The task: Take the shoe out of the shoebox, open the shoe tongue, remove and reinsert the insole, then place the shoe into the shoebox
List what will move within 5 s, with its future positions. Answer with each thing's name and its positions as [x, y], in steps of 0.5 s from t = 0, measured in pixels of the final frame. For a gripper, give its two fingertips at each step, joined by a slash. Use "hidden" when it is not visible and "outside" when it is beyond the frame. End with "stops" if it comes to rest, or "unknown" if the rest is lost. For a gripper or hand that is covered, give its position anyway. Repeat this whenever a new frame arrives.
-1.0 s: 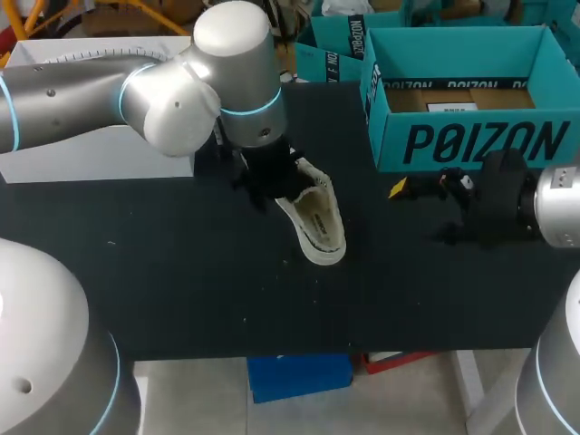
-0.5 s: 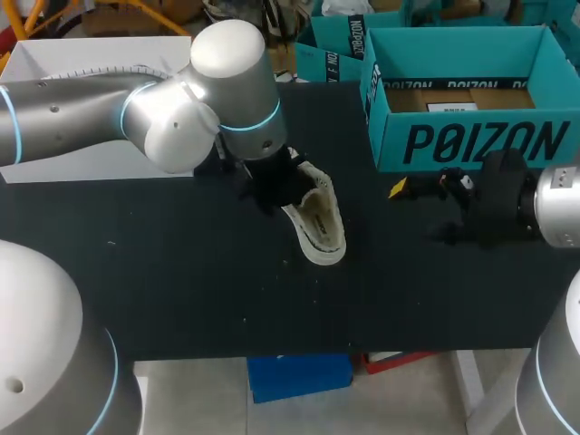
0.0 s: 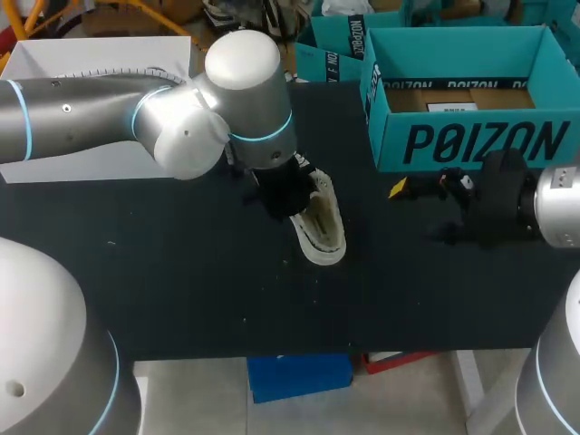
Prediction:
black and white canvas sneaker: [304, 202] [304, 202] [296, 181] [266, 136] [203, 85] [147, 73] [91, 61] [97, 74] [107, 90] [113, 102] [114, 106]
robot's left gripper: [294, 213]/[281, 218] [295, 215]/[294, 215] [295, 192]/[294, 193] [267, 141]/[266, 142] [200, 83]/[199, 84] [128, 67]/[128, 67] [94, 63]/[93, 64] [101, 80]/[100, 81] [116, 93]/[116, 94] [121, 101]/[120, 104] [128, 78]/[119, 101]

